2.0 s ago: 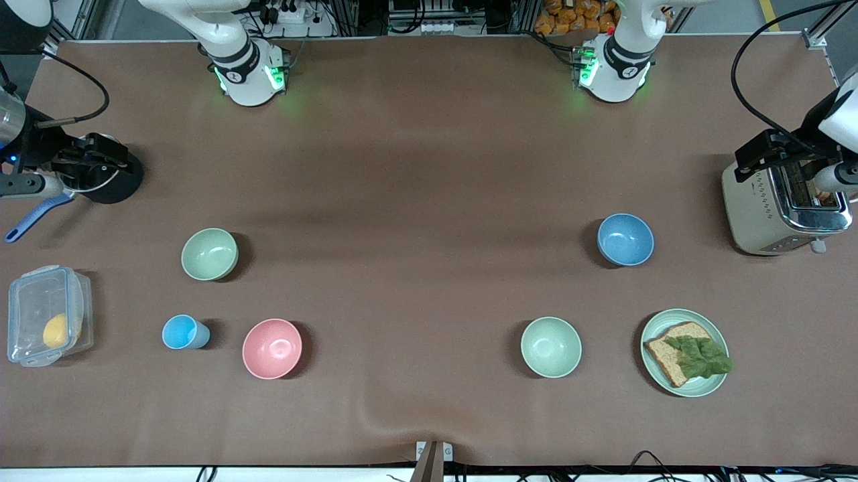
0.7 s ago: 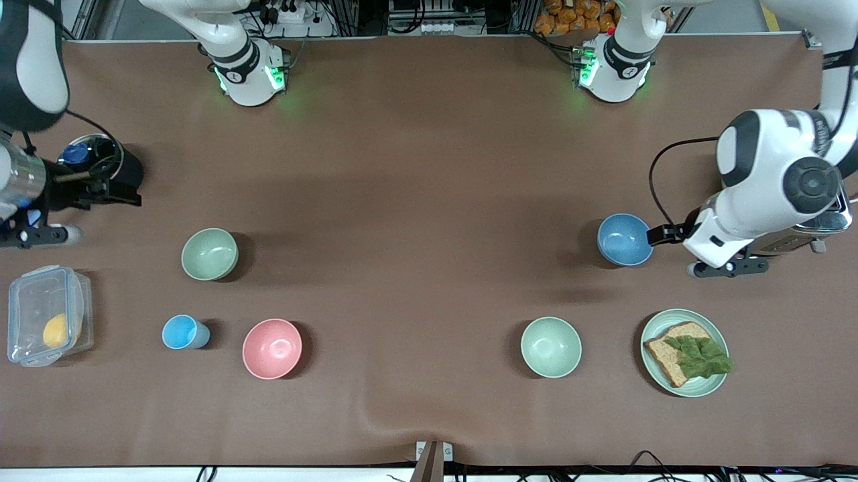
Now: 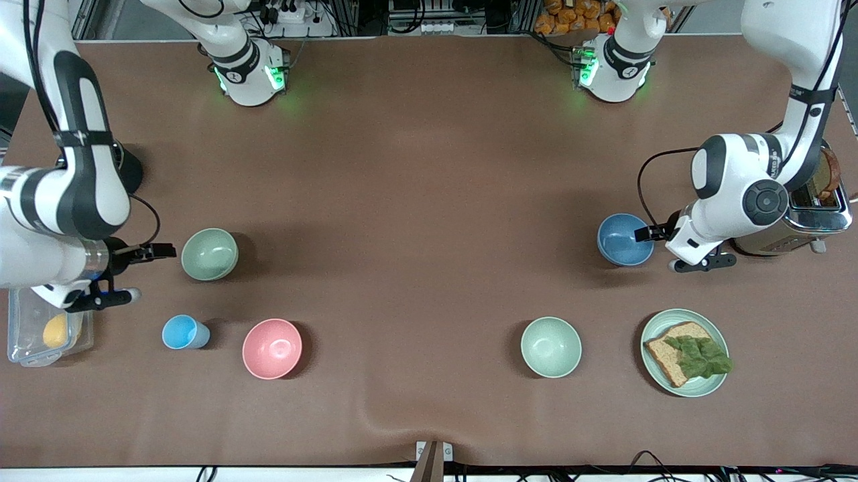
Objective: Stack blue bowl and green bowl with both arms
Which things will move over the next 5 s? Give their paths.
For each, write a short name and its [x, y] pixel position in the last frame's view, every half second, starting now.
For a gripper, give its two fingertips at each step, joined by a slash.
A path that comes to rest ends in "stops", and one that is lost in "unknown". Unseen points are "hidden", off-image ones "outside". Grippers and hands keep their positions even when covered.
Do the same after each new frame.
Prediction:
green bowl: [209, 254] [209, 254] [209, 254] [214, 253] [248, 250] [327, 246] [390, 247] [417, 255] stops
blue bowl: [625, 240] [625, 240] [626, 241] [630, 250] [635, 261] [641, 264] [642, 264] [630, 263] [619, 265] [613, 266] [582, 264]
robot's left gripper: [641, 239]/[676, 234] [636, 243]/[664, 238] [646, 243]/[652, 242] [651, 248]/[654, 248] [659, 262]/[661, 262] [669, 264]/[671, 264] [667, 264]/[670, 264] [653, 262]/[655, 262] [643, 265]/[645, 265] [642, 267]/[644, 266] [612, 263]/[614, 263]
robot's right gripper: [135, 259]/[173, 253] [159, 265]/[191, 255] [186, 261]/[207, 255] [197, 256]/[200, 255] [224, 257]/[227, 256] [310, 244]/[313, 243] [376, 245]/[379, 245] [401, 250]/[403, 250] [399, 251]/[416, 256] [350, 245]/[375, 267] [359, 249]/[377, 279]

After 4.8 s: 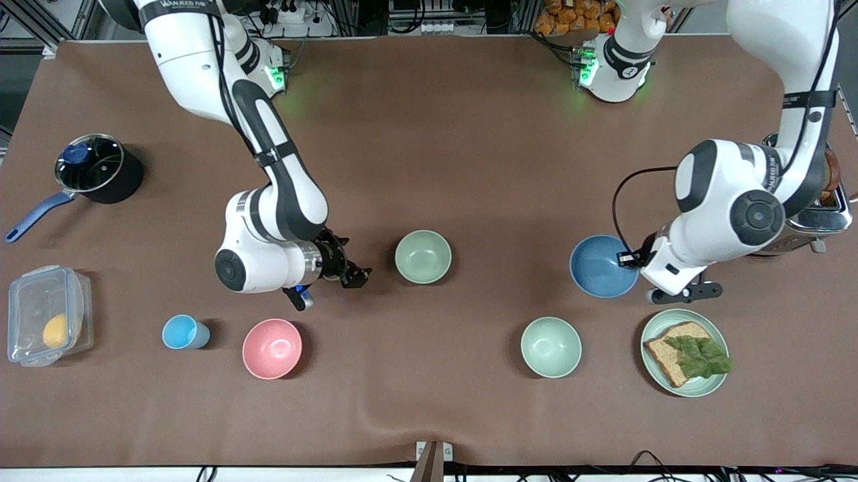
blue bowl: [603, 266] [553, 260] [495, 255] [458, 254] [434, 255] [426, 255] stops
robot's left gripper: [629, 265]/[632, 265] [582, 256]/[584, 256] [518, 245]/[520, 244] [478, 247]/[480, 246] [455, 244]/[457, 243] [447, 246]/[449, 246] [443, 246]/[445, 245] [441, 247]/[445, 245] [427, 259]/[451, 248] [495, 281]/[530, 261] [636, 240]/[682, 225]
robot's right gripper: [348, 242]/[369, 270] [369, 258]/[385, 288] [379, 265]/[392, 296] [387, 259]/[400, 289] [389, 256]/[403, 286] [386, 259]/[399, 289] [383, 261]/[396, 291] [380, 261]/[394, 291] [377, 261]/[392, 290] [370, 263]/[388, 291] [287, 258]/[316, 279]

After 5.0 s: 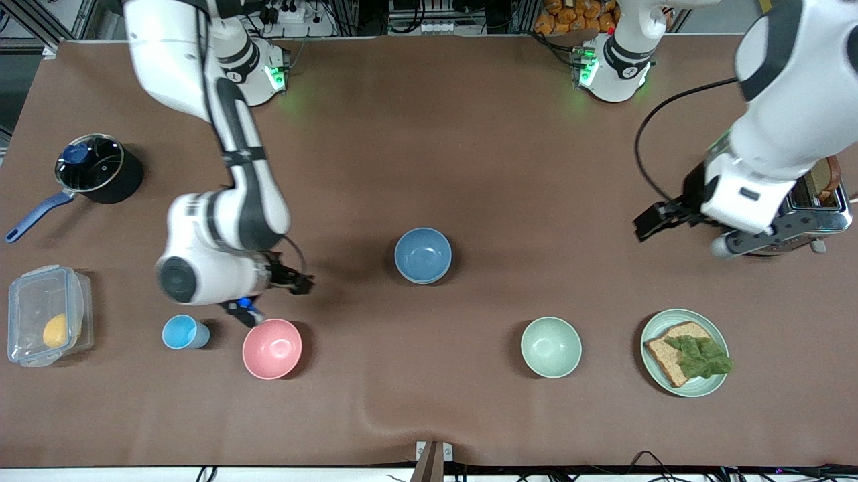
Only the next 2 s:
robot's left gripper: [640, 238]/[687, 223] [704, 207]/[756, 200] [708, 184]/[762, 178] [721, 184]/[777, 177] [722, 184]/[778, 177]
robot's right gripper: [280, 256]/[310, 277] [134, 219]/[174, 228] [91, 194]/[138, 196] [77, 193]/[125, 193] [91, 196]/[139, 196]

